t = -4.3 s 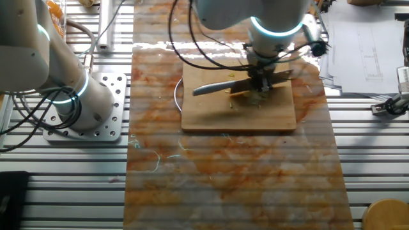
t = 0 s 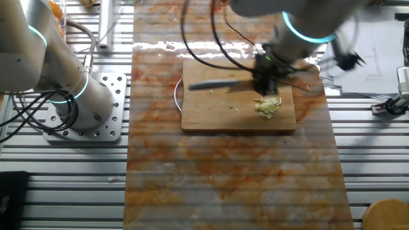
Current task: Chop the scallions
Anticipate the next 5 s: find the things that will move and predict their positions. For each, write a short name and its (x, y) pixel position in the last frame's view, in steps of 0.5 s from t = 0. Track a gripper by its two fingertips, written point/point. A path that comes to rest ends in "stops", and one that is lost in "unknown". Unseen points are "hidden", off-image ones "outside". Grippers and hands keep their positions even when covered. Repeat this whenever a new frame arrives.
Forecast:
steel cleaver knife: (246, 85) (212, 63) (193, 49) (195, 48) (194, 48) stops
wooden knife rack: hidden (302, 5) (302, 5) (302, 5) (302, 5) (302, 5) (302, 5) hidden (240, 29) stops
gripper: (255, 89)/(255, 89) (223, 68)/(224, 69) (202, 54)/(202, 54) stops

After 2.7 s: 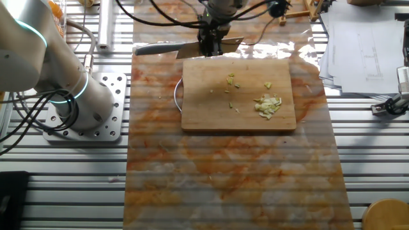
steel cleaver knife: (193, 48) (193, 48) (192, 49) (192, 49) (191, 49) (192, 49) (194, 45) (203, 30) (225, 3) (231, 6) (233, 15)
wooden knife rack: (302, 5) (302, 5) hidden (240, 29) stops
gripper: (202, 54)/(202, 55) (203, 54)/(203, 55) (201, 55)/(201, 55) (202, 55)/(202, 55) (202, 55)/(202, 55) (201, 55)/(201, 55) (202, 55)/(202, 55) (213, 33)/(213, 33) (231, 11)/(231, 11) (235, 18)/(235, 18) (238, 24)/(238, 25)

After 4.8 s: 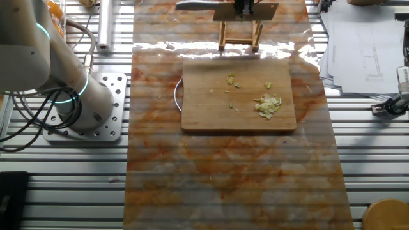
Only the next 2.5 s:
steel cleaver knife: (233, 11) (233, 21) (234, 27) (233, 32) stops
gripper: (237, 20)/(237, 20) (238, 30)/(238, 30) (239, 36)/(239, 36) (238, 28)/(239, 32) (226, 11)/(228, 21) (201, 17)/(201, 17)

